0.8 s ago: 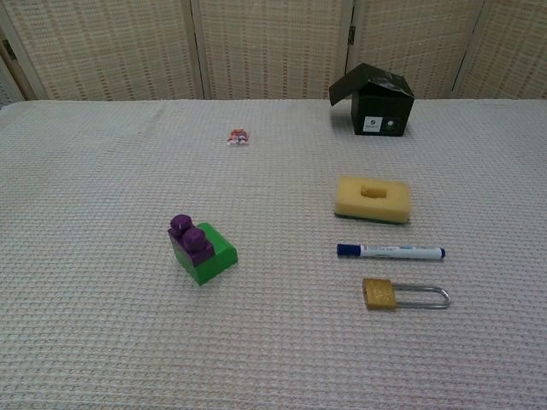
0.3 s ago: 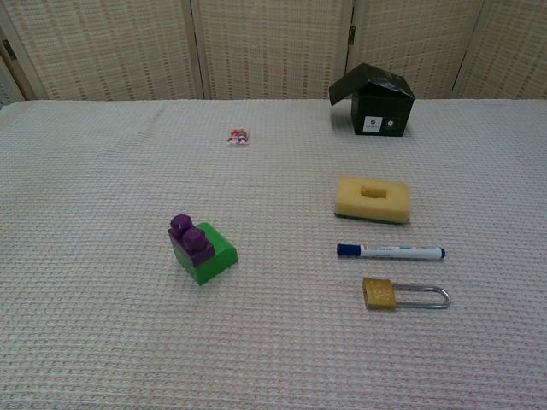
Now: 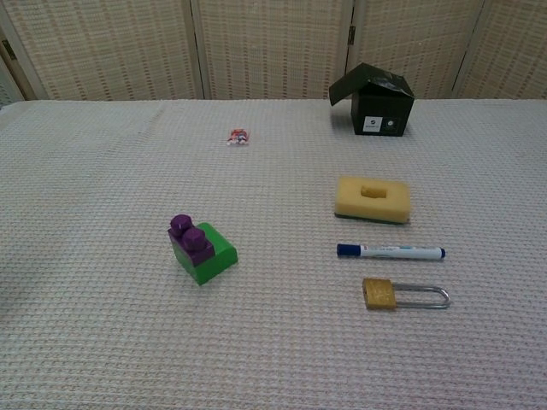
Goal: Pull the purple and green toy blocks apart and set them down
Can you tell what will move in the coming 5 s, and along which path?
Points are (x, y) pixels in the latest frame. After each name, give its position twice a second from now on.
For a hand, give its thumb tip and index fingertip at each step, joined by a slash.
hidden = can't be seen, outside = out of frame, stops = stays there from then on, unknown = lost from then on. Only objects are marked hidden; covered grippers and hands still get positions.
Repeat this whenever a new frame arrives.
purple toy block: (191, 241) (191, 241) (191, 241) (191, 241) (189, 241) (183, 242) (185, 236) (195, 218) (209, 195) (224, 181) (240, 172)
green toy block: (206, 254) (206, 254) (206, 254) (206, 254) (205, 254) (205, 249) (215, 240) (228, 223) (241, 204) (255, 192) (269, 185)
left robot hand: outside (73, 260)/(127, 210) (145, 261)/(197, 206) (169, 261)/(210, 219) (170, 262)/(204, 230) (176, 258)/(196, 232) (185, 253)/(197, 225) (195, 237)/(206, 205) (210, 217)/(219, 181) (229, 204)/(232, 164) (245, 195)/(244, 154)
right robot hand: outside outside outside outside outside outside outside outside (411, 240)/(382, 124) (358, 241)/(342, 126) (321, 245)/(312, 138)

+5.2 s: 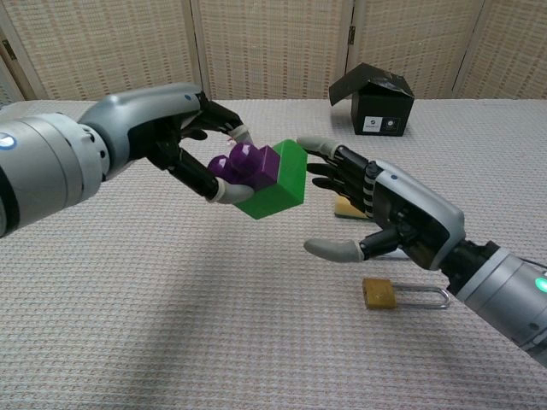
purple toy block: (246, 167) (253, 174) (254, 179) (256, 173) (248, 161) (206, 159) (163, 182) (139, 212) (151, 229) (163, 242) (177, 251)
green toy block: (274, 181) (281, 186) (287, 186) (288, 184) (303, 184) (337, 176) (407, 176) (502, 207) (520, 240) stops
left robot hand: (252, 191)/(249, 149) (259, 197)/(256, 155) (262, 205)/(260, 161) (264, 198)/(261, 153) (256, 185)/(253, 142) (213, 181)/(213, 143) (169, 201)/(172, 166) (142, 227)/(148, 200) (153, 244)/(160, 218) (145, 245)/(166, 198) (133, 234)/(162, 160)
right robot hand: (306, 245)/(298, 142) (284, 231)/(285, 130) (281, 211)/(279, 126) (283, 208)/(280, 145) (303, 206)/(299, 149) (337, 200)/(331, 140) (410, 202)/(390, 145) (509, 234)/(477, 180) (532, 266)/(495, 216) (545, 252)/(504, 166) (545, 231)/(532, 140)

